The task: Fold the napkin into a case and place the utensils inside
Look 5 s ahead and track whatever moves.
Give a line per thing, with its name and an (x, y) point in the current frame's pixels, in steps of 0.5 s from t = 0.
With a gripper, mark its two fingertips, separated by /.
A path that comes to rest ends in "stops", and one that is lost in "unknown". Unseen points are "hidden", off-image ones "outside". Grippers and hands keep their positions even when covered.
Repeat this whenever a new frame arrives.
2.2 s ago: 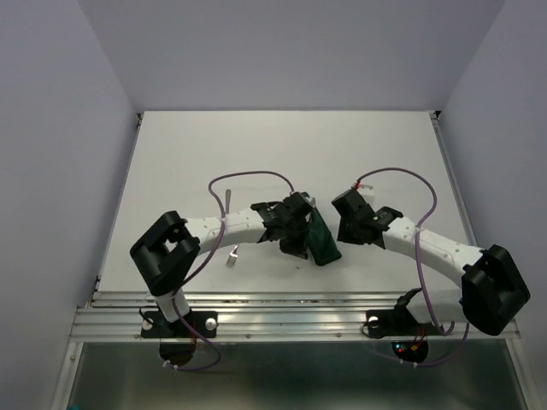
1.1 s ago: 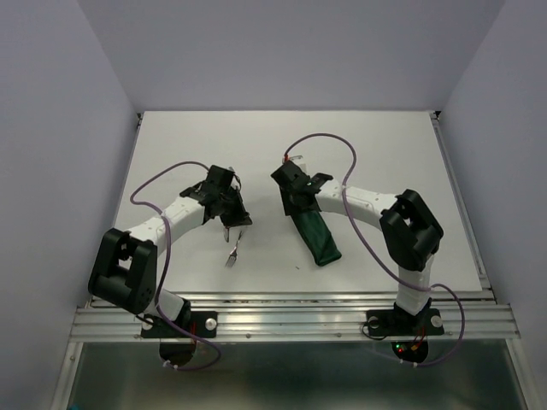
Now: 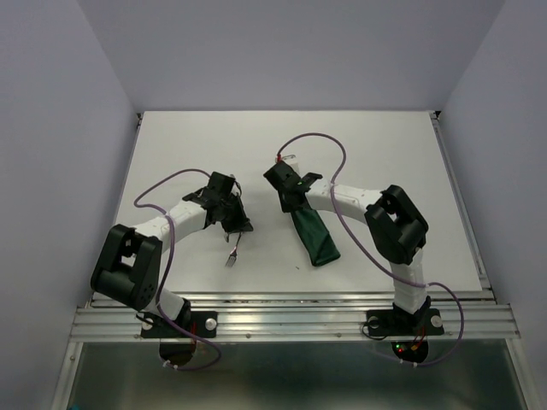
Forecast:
dark green napkin: (313, 232) (315, 237) (318, 243) (322, 247) (322, 246) (322, 245) (323, 245) stops
robot's left gripper: (252, 228)/(252, 228) (257, 229)/(257, 229) (280, 233)/(280, 233) (292, 225)/(292, 225) (296, 225)/(296, 225) (296, 225)/(296, 225) (293, 228)/(305, 228) (298, 230)/(302, 230) (300, 231)/(304, 231) stops
robot's right gripper: (292, 205)/(292, 205) (293, 211)/(293, 211) (294, 216)/(294, 216) (297, 220)/(297, 220) (303, 220)/(303, 220) (307, 222)/(307, 222) (307, 220)/(307, 220) (306, 220)/(306, 220) (306, 219)/(306, 219) (305, 219)/(305, 219) (312, 216)/(312, 216)

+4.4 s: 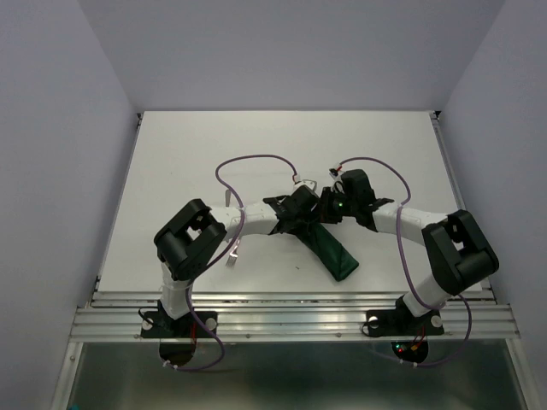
robot's right gripper: (305, 219)/(305, 219) (310, 216)/(310, 216) (315, 218)/(315, 218) (319, 222)/(319, 222) (312, 224)/(312, 224) (311, 227)/(311, 226) (312, 226)/(326, 224) (316, 262)/(330, 259) (323, 272)/(329, 271) (327, 272)/(330, 271) (331, 271)/(331, 271)

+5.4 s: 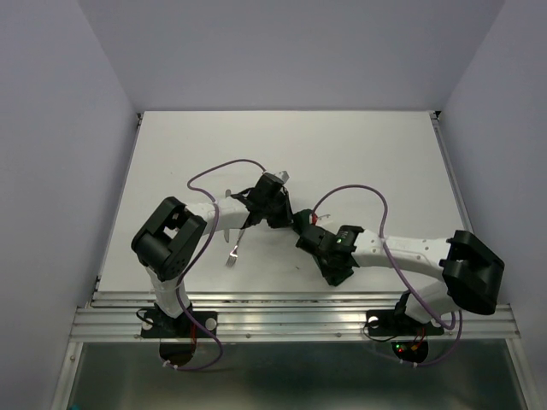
robot's right gripper: (330, 272)/(332, 271) (313, 247)/(325, 245) (305, 212)/(317, 212) (293, 215)/(305, 215) (299, 216)/(299, 216) (303, 222)/(303, 222) (304, 229)/(304, 229) (302, 229)/(302, 229) (295, 228)/(295, 228) (295, 227)/(299, 228) (298, 209)/(301, 210)

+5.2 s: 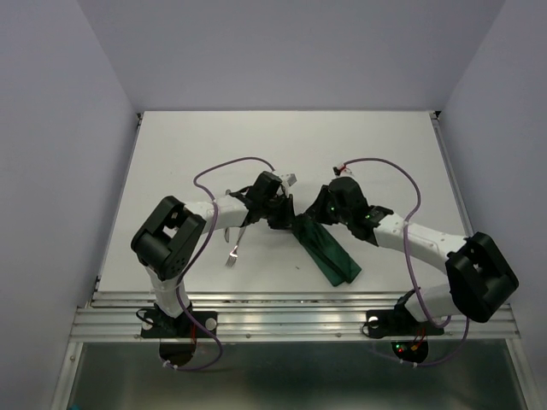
dark green napkin: (326, 249) (328, 249) (328, 249) (329, 248) (331, 248) (330, 247) (329, 245) (327, 244) (332, 247) (340, 251) (341, 252)
robot's left gripper: (299, 229)/(299, 229) (301, 227)/(301, 227) (302, 226)/(302, 226) (303, 228)/(303, 228) (306, 224)/(306, 224) (307, 224)/(307, 224) (307, 222)/(307, 222) (306, 223)/(306, 223) (309, 226)/(309, 226) (316, 228)/(316, 228) (316, 230)/(316, 230)
robot's right gripper: (306, 211)/(307, 211) (306, 224)/(306, 224) (305, 224)/(305, 224) (318, 225)/(318, 225) (314, 227)/(314, 227) (309, 224)/(309, 224) (306, 222)/(306, 222) (302, 222)/(302, 222) (310, 224)/(310, 224) (324, 216)/(324, 216) (319, 227)/(319, 227)

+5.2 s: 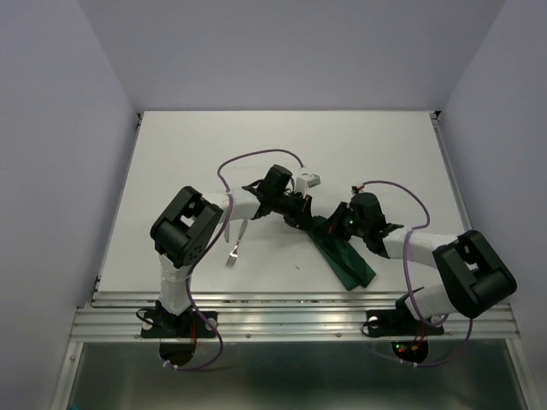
robot's right gripper: (316, 228)/(316, 228) (314, 227)/(314, 227) (306, 232)/(306, 232) (313, 229)/(313, 229) (323, 228)/(327, 229) (322, 235)/(328, 235) (318, 237)/(318, 237) (314, 239)/(315, 239) (315, 229)/(320, 229) (313, 239)/(319, 238) (317, 239)/(317, 239)

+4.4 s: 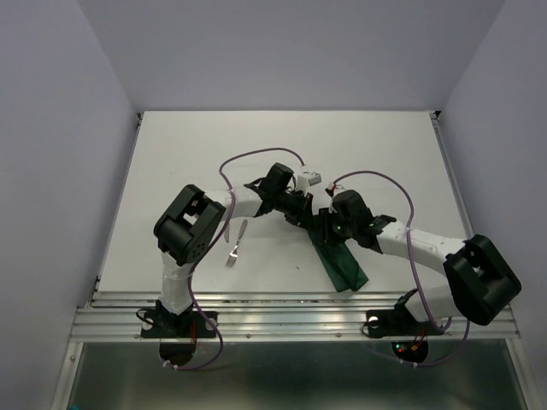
dark green napkin: (337, 253) (337, 253) (337, 252) (333, 251) (327, 251) (324, 251) stops
robot's left gripper: (317, 228)/(317, 228) (317, 228)/(317, 228) (317, 228)/(317, 228) (318, 226)/(318, 226) (316, 226)/(316, 226) (309, 222)/(316, 225) (301, 214)/(315, 220) (303, 221)/(305, 221) (310, 212)/(310, 212) (309, 211)/(309, 211) (299, 206)/(305, 207)
robot's right gripper: (313, 238)/(319, 237) (316, 240)/(319, 239) (317, 237)/(317, 237) (314, 232)/(314, 232) (310, 232)/(310, 232) (308, 231)/(308, 231) (309, 230)/(309, 230) (309, 229)/(309, 229) (310, 229)/(310, 229) (306, 220)/(315, 221) (323, 206)/(324, 206)

